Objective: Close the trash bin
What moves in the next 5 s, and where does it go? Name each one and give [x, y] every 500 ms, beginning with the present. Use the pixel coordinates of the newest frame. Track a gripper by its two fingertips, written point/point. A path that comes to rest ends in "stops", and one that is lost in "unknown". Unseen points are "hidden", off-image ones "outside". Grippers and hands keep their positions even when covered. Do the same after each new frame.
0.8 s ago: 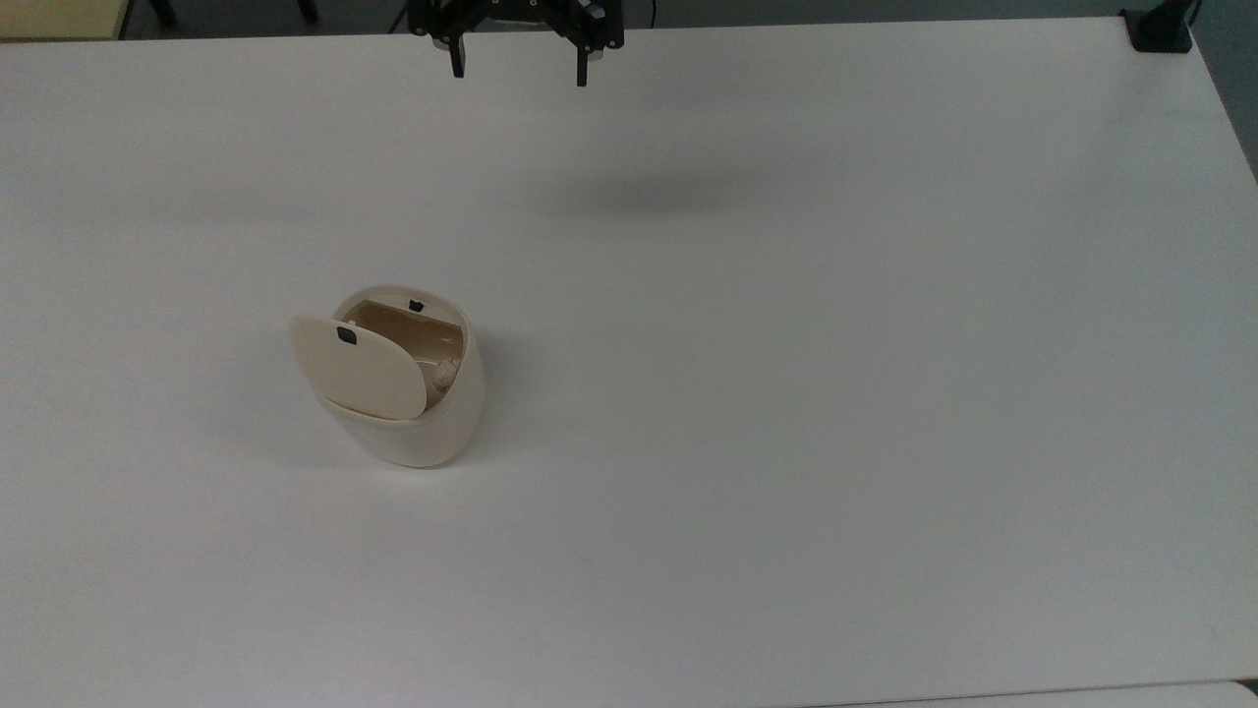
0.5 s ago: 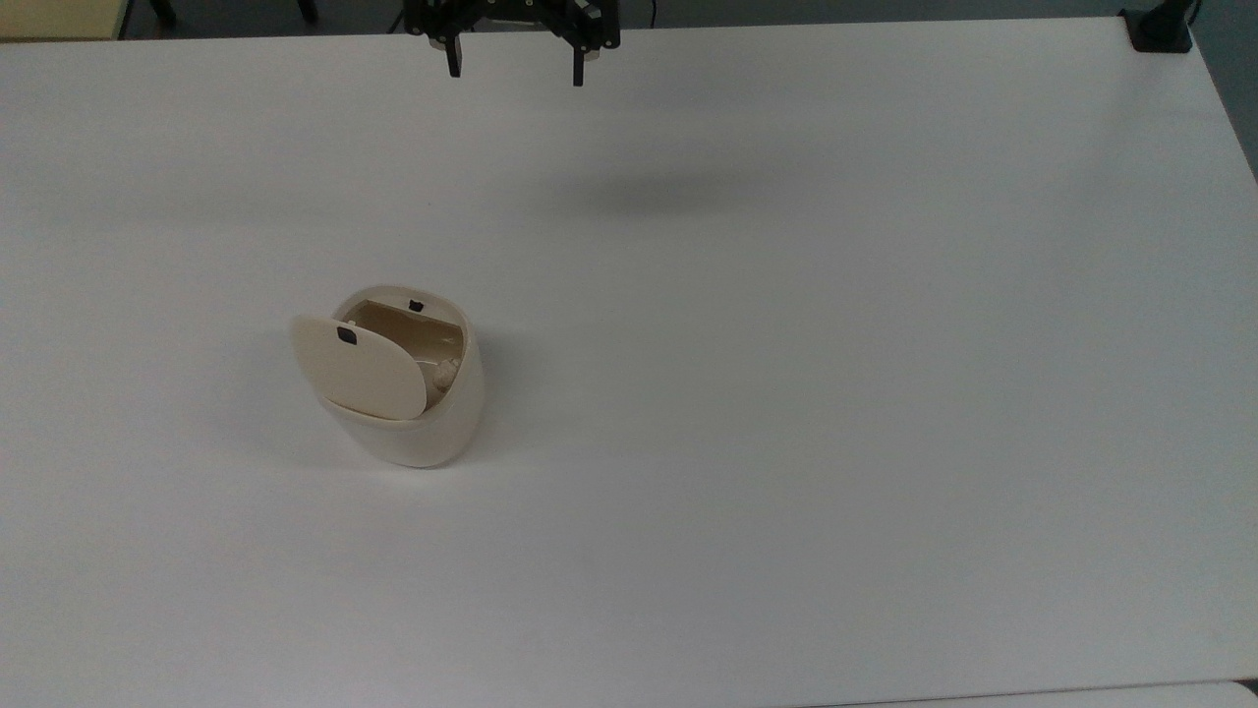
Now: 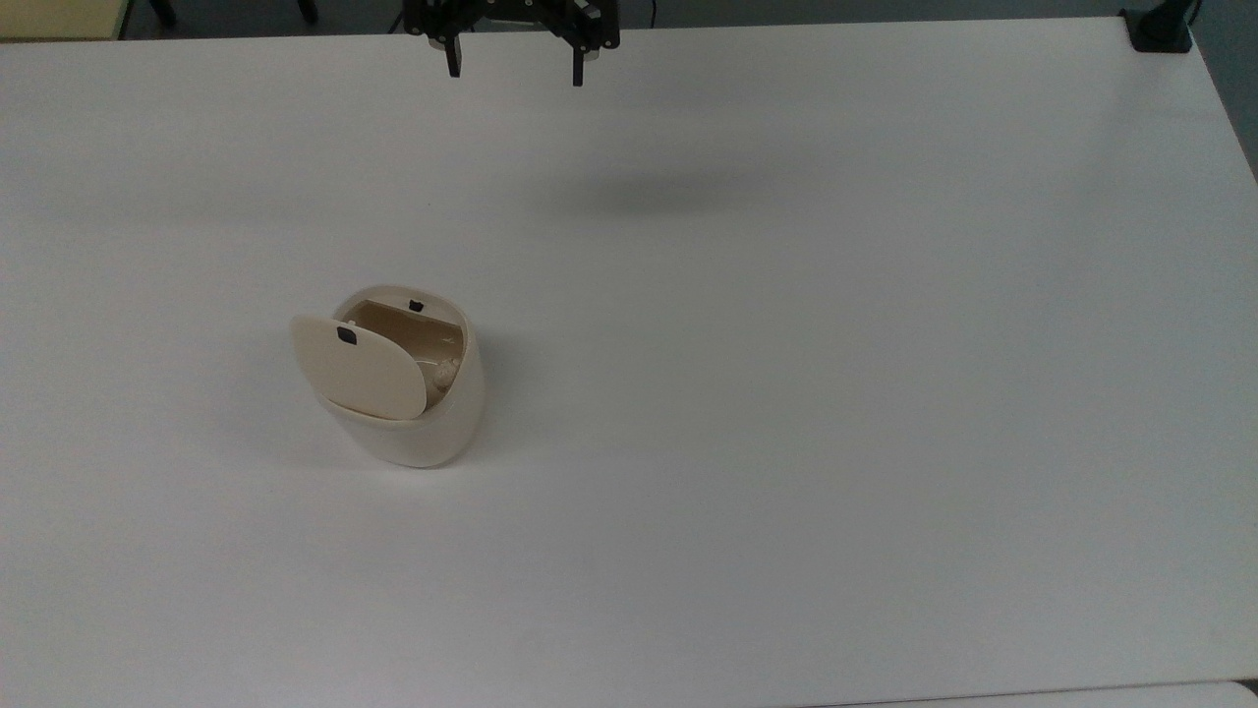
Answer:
beige trash bin lid: [360, 368] [360, 368] [360, 368] [360, 368] [360, 368] [360, 368] [360, 368] [377, 356] [387, 354] [394, 354] [398, 351]
gripper: [463, 69]/[575, 78] [473, 75]/[565, 81] [518, 86]/[522, 86] [487, 129]/[488, 129] [368, 243]/[369, 243] [287, 326]/[288, 326] [288, 353]/[290, 353] [346, 322]/[348, 322] [398, 318]/[400, 318] stops

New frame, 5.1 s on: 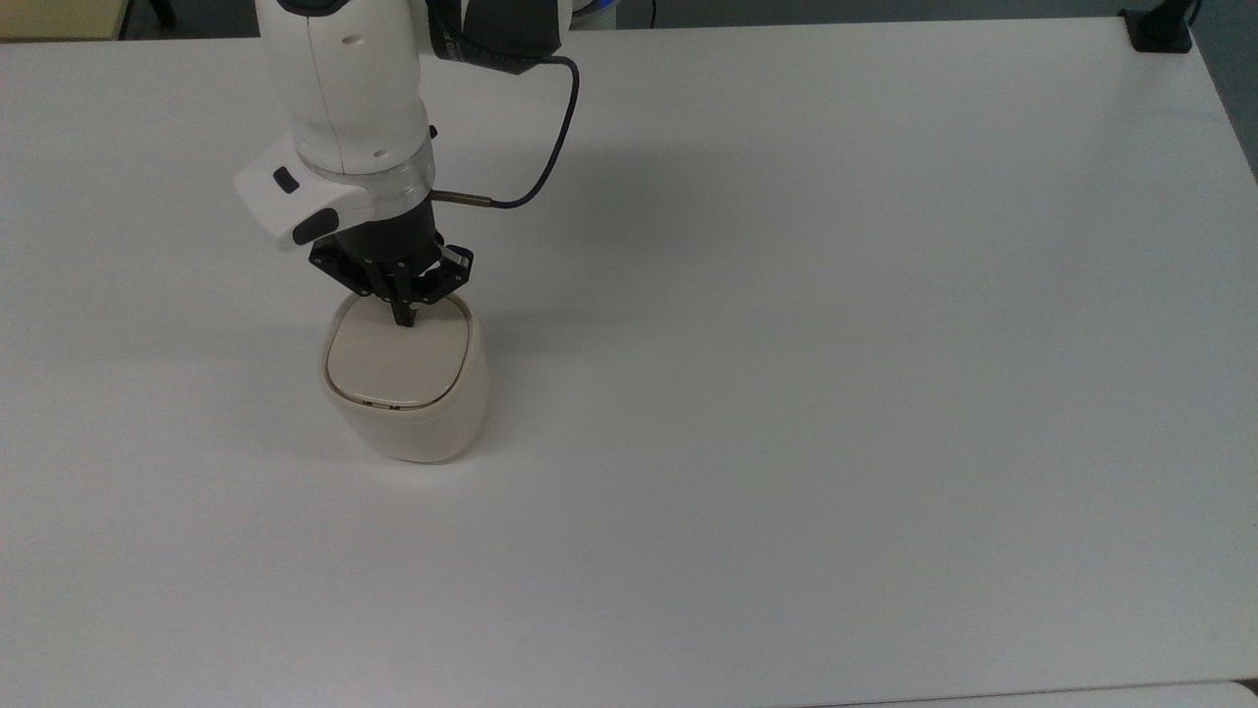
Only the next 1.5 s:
gripper: [407, 319]/[409, 319] [445, 259]/[449, 260] [508, 140]/[514, 140] [474, 68]/[540, 70]

